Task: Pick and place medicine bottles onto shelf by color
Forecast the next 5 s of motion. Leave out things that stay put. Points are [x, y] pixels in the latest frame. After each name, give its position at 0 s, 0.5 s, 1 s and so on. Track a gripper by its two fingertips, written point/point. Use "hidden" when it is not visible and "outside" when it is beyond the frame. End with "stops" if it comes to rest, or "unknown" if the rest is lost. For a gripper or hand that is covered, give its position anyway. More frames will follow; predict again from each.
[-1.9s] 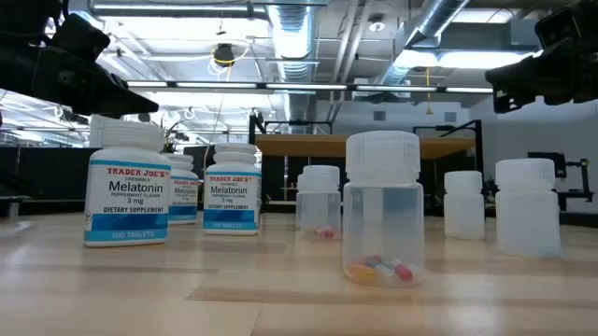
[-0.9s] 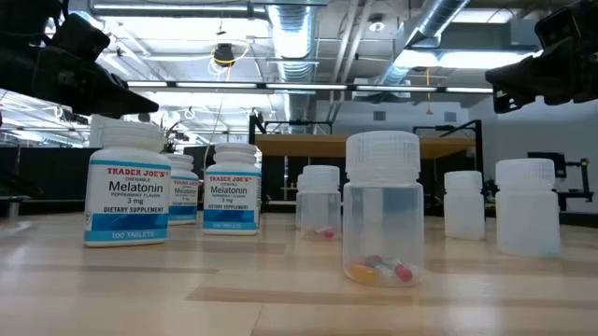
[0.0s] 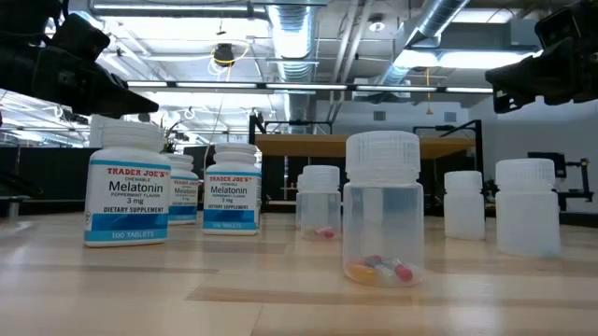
robot's right gripper: [494, 77]/[486, 81] [494, 77]/[486, 81] [492, 79]/[484, 81] [493, 10]/[486, 15] outside [428, 48]/[414, 67] [379, 107]/[371, 115] [366, 164]/[359, 167] [370, 171]/[362, 170] [373, 201]/[365, 198] [371, 196]/[364, 194]

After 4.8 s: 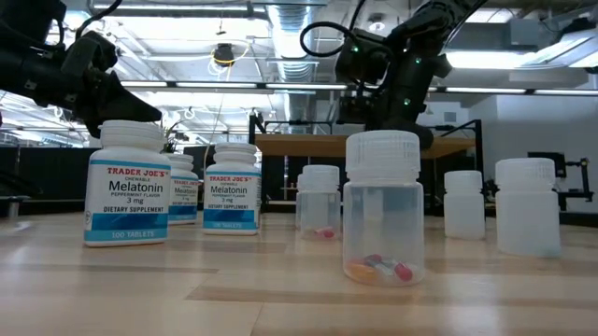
small translucent pill bottle: [373, 197] [371, 197] [377, 172] [399, 97] [409, 111] [410, 120] [411, 129] [411, 134] stops
robot's right gripper: [367, 195]/[360, 193] [369, 196]/[364, 194] [378, 166]/[376, 168] [398, 82]/[400, 88] [405, 110]/[411, 113] [403, 125]/[409, 126] [405, 126]/[413, 127] [403, 123]/[412, 124] [397, 79]/[406, 85] [425, 50]/[422, 61] [419, 38]/[415, 52]

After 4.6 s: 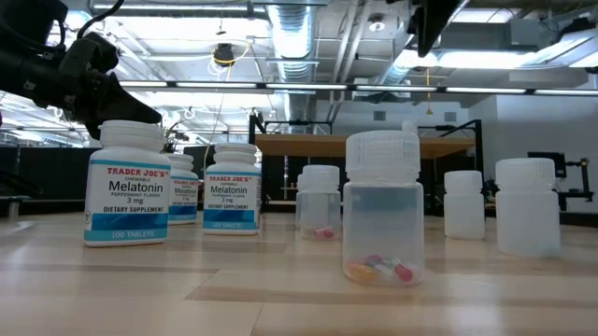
robot's left gripper: [158, 121]/[158, 121] [159, 121]/[159, 121] [160, 109]/[157, 97] [171, 104]/[172, 94] [187, 107]/[191, 99] stops
robot's right gripper: [428, 45]/[422, 57] [428, 37]/[423, 52] [490, 20]/[477, 34] [451, 23]/[443, 26] [444, 14]/[435, 25] [473, 62]/[462, 66] [462, 115]/[448, 118] [464, 144]/[449, 148] [461, 164]/[447, 168] [469, 210]/[454, 204] [469, 206]/[454, 200]

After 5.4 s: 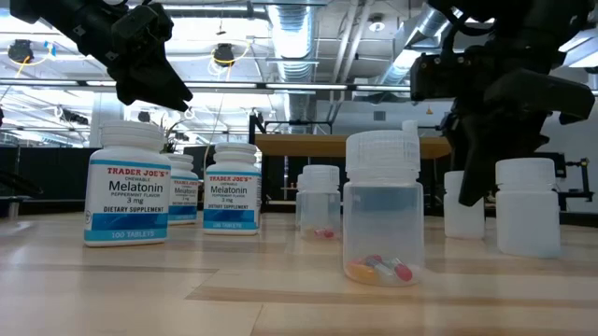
small translucent pill bottle: [464, 205] [438, 146] [424, 107] [422, 114] [421, 125] stops
robot's left gripper: [186, 108]/[190, 99] [186, 108]/[190, 99] [186, 108]/[190, 99] [187, 107]/[191, 99] [187, 108]/[190, 100] [187, 108]/[190, 100] [187, 108]/[190, 100] [187, 108]/[190, 100] [180, 112]/[184, 99] [185, 117]/[191, 100] [172, 121]/[178, 115]
robot's right gripper: [464, 204]/[453, 200] [436, 138]/[430, 140] [408, 82]/[416, 86] [407, 112]/[418, 114] [412, 124]/[423, 124] [409, 124]/[425, 124] [404, 93]/[420, 95] [446, 33]/[451, 50] outside/[494, 8] outside/[498, 7] outside/[498, 7]

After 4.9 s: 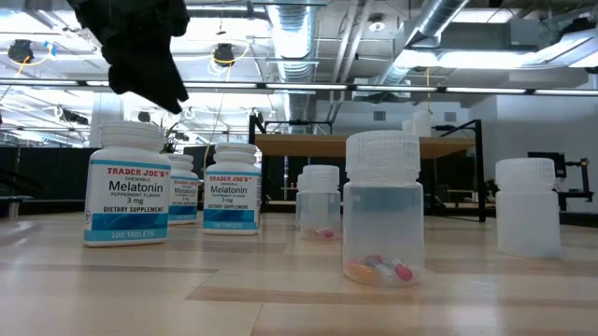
white and blue melatonin bottle: [178, 189] [178, 189] [178, 189] [178, 189] [178, 189] [181, 189] [224, 75] [258, 85] [287, 95] [284, 112] [284, 119]
robot's left gripper: [179, 112]/[185, 102] [156, 153]/[159, 152] [163, 157]/[175, 152] [164, 183]/[178, 190] [175, 180]/[188, 184] [180, 181]/[186, 183] [233, 67]/[229, 62] [280, 29]/[282, 27] [289, 92]/[290, 89] [288, 114]/[288, 113] [290, 114]/[288, 115]

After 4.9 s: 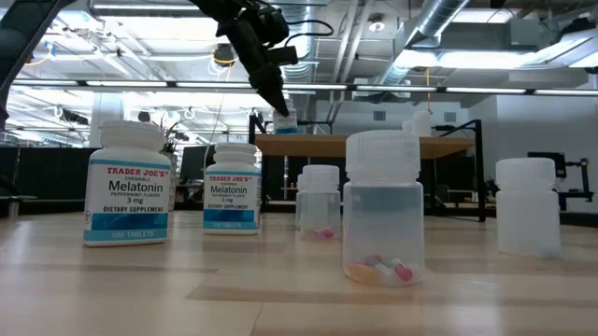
robot's left gripper: [288, 115]/[287, 115] [287, 115]/[286, 116] [293, 109]/[292, 111] [298, 74]/[297, 70] [254, 61]/[248, 46] [193, 57]/[181, 39] [168, 82]/[149, 60] [182, 49]/[172, 18] [157, 112]/[136, 83] [154, 139]/[133, 127] [157, 168]/[130, 168]
robot's right gripper: outside/[499, 8] outside/[500, 8] outside/[500, 8] outside/[501, 8] outside/[502, 9] outside outside outside outside stops

